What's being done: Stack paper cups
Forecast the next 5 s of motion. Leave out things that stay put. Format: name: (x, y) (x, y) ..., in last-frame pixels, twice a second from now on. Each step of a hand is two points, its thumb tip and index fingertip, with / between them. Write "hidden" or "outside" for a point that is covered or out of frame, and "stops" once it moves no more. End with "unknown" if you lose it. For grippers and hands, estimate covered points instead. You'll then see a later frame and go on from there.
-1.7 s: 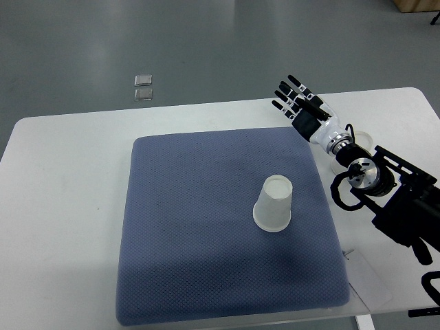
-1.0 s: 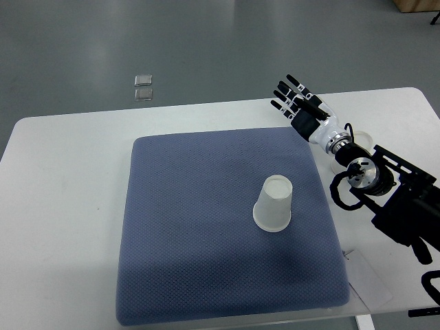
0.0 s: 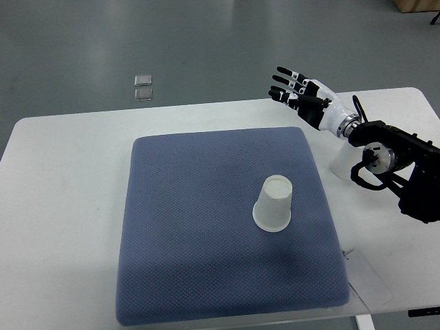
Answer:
white paper cup: (352, 156) (352, 156) (352, 156) (352, 156) (352, 156) (352, 156) (352, 156) (352, 156) (352, 156) (351, 155) (354, 147)
five-fingered robot hand: (270, 93)/(278, 69) (300, 109)/(295, 84) (329, 126)/(313, 99) (359, 142)/(331, 114) (373, 138)/(343, 110) (372, 146)/(344, 117) (370, 155)/(344, 126) (369, 157)/(344, 130) (366, 159)/(345, 136) (365, 157)/(346, 138) (368, 148)/(349, 130)

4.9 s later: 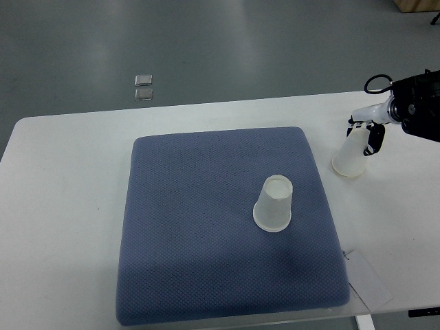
white paper cup: (352, 153) (362, 124) (372, 95) (370, 82) (350, 96) (314, 114) (284, 131) (280, 141) (286, 149) (288, 153) (288, 158)
five-fingered robot hand: (366, 154)/(347, 136) (378, 124)/(358, 105) (390, 94)/(368, 75) (390, 81)/(365, 62) (371, 94)/(342, 77) (337, 110)/(303, 94) (309, 126)/(273, 110) (305, 137)/(268, 122) (310, 145)/(273, 131) (311, 149)/(274, 136) (309, 153)/(273, 140)

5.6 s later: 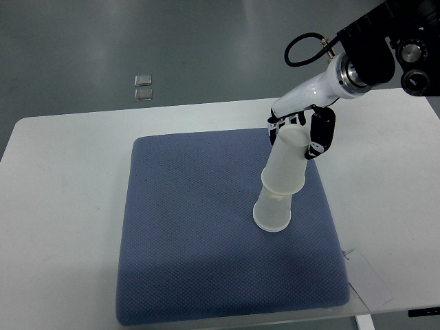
white paper cup: (286, 160) (280, 165) (277, 169) (278, 171) (280, 172) (282, 173) (285, 173) (281, 183) (274, 199) stops
five-fingered robot hand: (307, 156)/(272, 143) (301, 161)/(267, 148) (299, 166)/(265, 152) (300, 168)/(266, 154) (300, 170)/(267, 155) (303, 170)/(270, 155) (307, 170)/(273, 155) (306, 168)/(272, 153) (299, 151)/(267, 132) (279, 112)/(260, 89) (253, 72)/(254, 47)

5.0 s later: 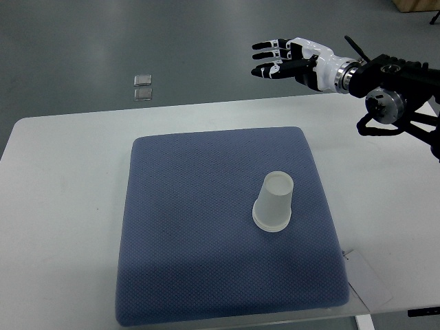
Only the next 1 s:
five-fingered robot hand: (252, 72)/(253, 47) (268, 63)/(280, 47) (286, 64)/(299, 55)

